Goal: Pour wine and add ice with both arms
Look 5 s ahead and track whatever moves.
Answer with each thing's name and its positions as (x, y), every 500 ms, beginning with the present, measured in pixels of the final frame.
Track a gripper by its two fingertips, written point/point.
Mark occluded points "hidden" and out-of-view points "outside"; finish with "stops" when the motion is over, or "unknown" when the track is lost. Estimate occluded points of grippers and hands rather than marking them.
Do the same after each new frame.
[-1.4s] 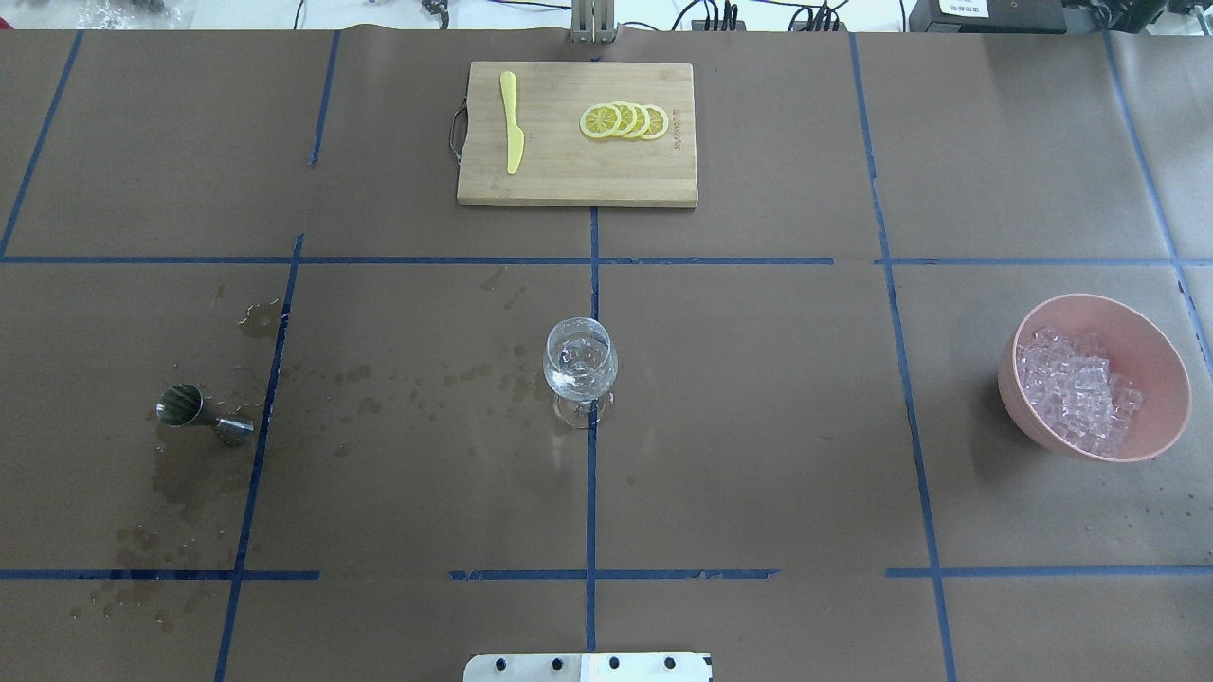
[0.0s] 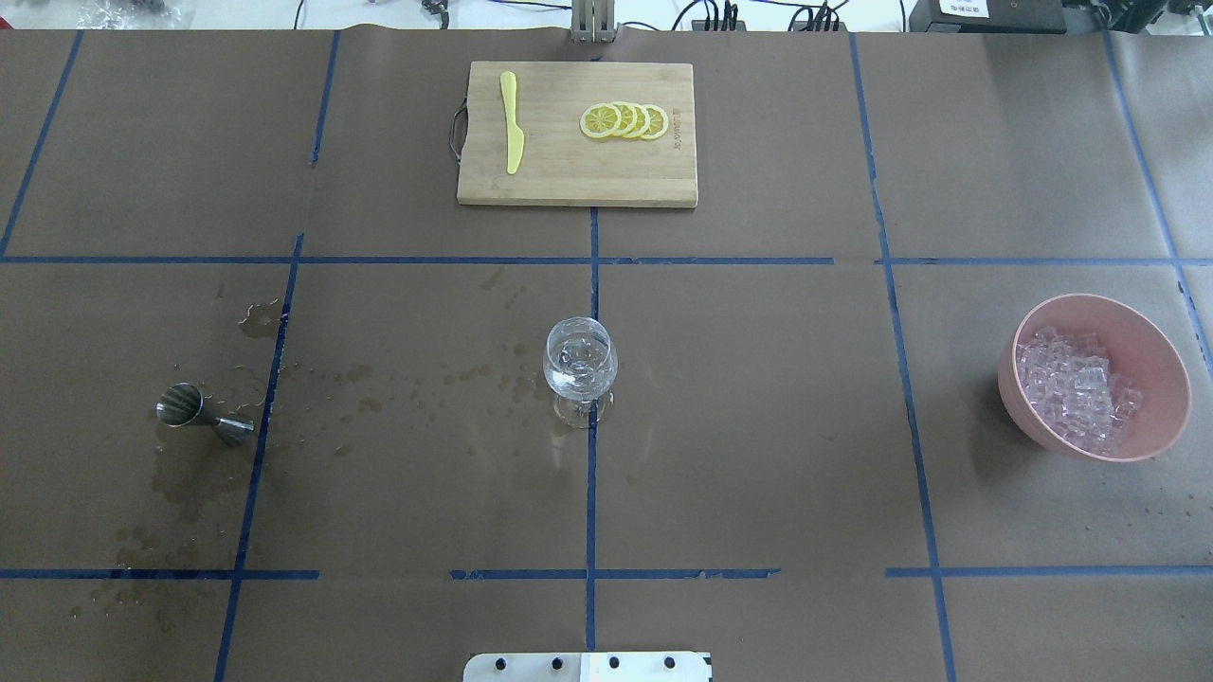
clear ice cube: (1071, 386) (1071, 386) (1071, 386) (1071, 386) (1074, 383) (1050, 363) (978, 315) (906, 268) hidden hidden hidden
robot's right gripper: outside (1112, 332)/(1185, 324) (1080, 382)/(1149, 373) (1057, 401)/(1112, 394) (1062, 403)/(1094, 398) (1067, 382)/(1086, 380) (1044, 324)/(1064, 322) (925, 274)/(948, 272) (750, 295)/(775, 295) (616, 348)/(640, 349) (562, 365)/(586, 366)

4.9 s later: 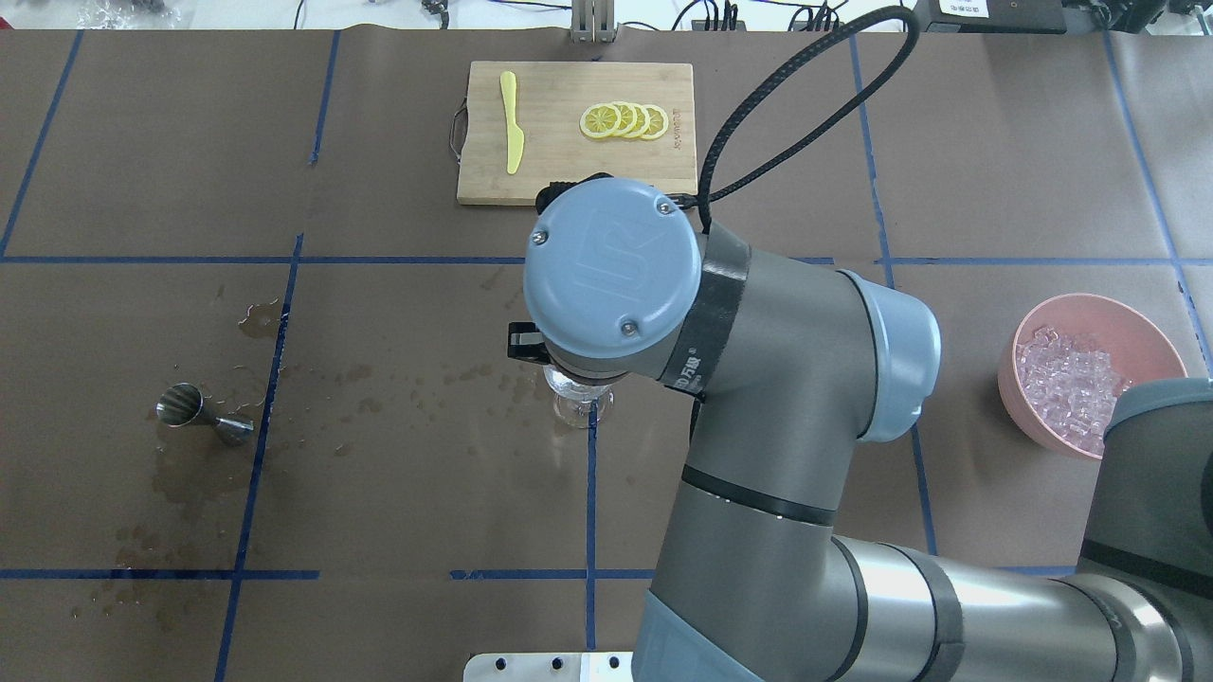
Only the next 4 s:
robot's right gripper: (566, 365)/(590, 365) (562, 367)/(589, 368) (542, 361)/(621, 364) (662, 287)/(753, 280) (920, 228)/(1002, 203) (1198, 249)/outside outside outside outside

